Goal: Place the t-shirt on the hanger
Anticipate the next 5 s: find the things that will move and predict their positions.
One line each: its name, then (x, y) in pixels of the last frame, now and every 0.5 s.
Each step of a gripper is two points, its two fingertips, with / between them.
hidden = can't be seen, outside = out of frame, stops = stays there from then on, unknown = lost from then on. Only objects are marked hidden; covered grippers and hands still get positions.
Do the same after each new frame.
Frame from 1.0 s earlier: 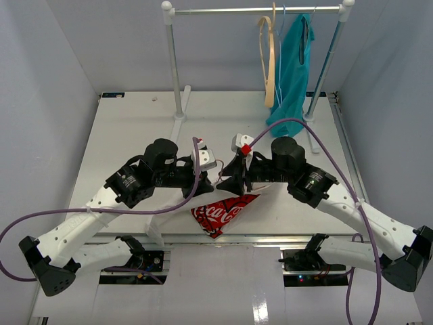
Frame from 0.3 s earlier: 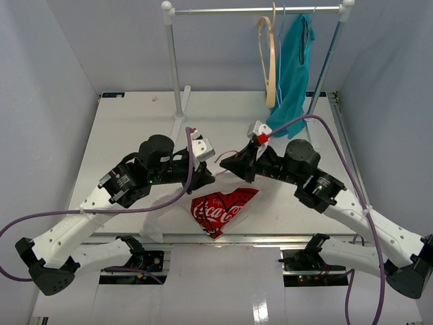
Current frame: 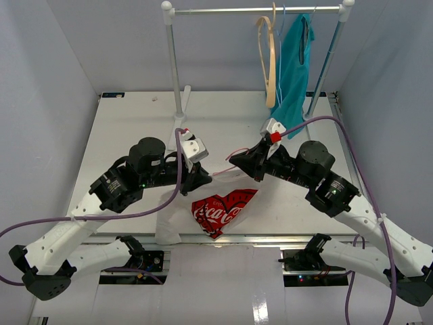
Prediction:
white Coca-Cola t-shirt: (218, 200) (227, 193) (240, 186) (242, 184) (242, 185) (239, 188) (231, 195) (228, 198) (219, 209) stops
pink wire hanger: (241, 173) (248, 161) (257, 150) (260, 148) (260, 149) (256, 153) (244, 161) (238, 168) (219, 184) (216, 185) (214, 180)
robot's left gripper: (210, 176)/(211, 177) (198, 167)/(204, 176) (180, 160)/(190, 170) (176, 164)/(176, 164) (174, 165)/(176, 166) (189, 152)/(199, 167) (217, 166)/(221, 177) (216, 177)/(216, 177) (202, 193)/(202, 193) (198, 195)/(198, 195) (196, 193)/(196, 193)
robot's right gripper: (230, 157)/(231, 157) (239, 153)/(239, 153) (247, 134)/(247, 134) (252, 130)/(252, 130) (255, 130)/(255, 130) (241, 141)/(241, 141) (230, 146)/(230, 146) (226, 156)/(229, 148) (236, 186)/(238, 159) (238, 190)/(238, 173) (239, 185)/(239, 184)

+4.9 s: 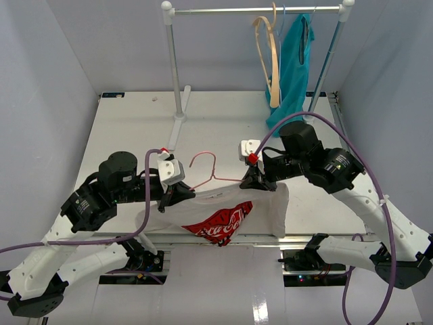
white Coca-Cola t-shirt: (216, 211) (215, 206) (226, 189) (235, 161) (237, 133) (237, 113) (236, 104) (231, 98) (219, 101) (213, 104) (213, 104)
pink wire hanger: (214, 183) (215, 168) (226, 142) (236, 107) (240, 73) (242, 47) (240, 40) (235, 40) (222, 49) (215, 55) (215, 55)
robot's left gripper: (196, 194)/(196, 194) (195, 157)/(207, 182) (197, 146)/(214, 163) (192, 160)/(211, 165) (197, 177)/(215, 181) (202, 184)/(218, 190) stops
robot's right gripper: (239, 185)/(239, 184) (239, 178)/(239, 177) (251, 161)/(251, 160) (253, 127)/(253, 127) (242, 100)/(242, 100) (242, 72)/(243, 72) (244, 63)/(244, 63) (240, 61)/(240, 61) (230, 57)/(230, 56) (219, 67)/(226, 65) (223, 79)/(250, 72)

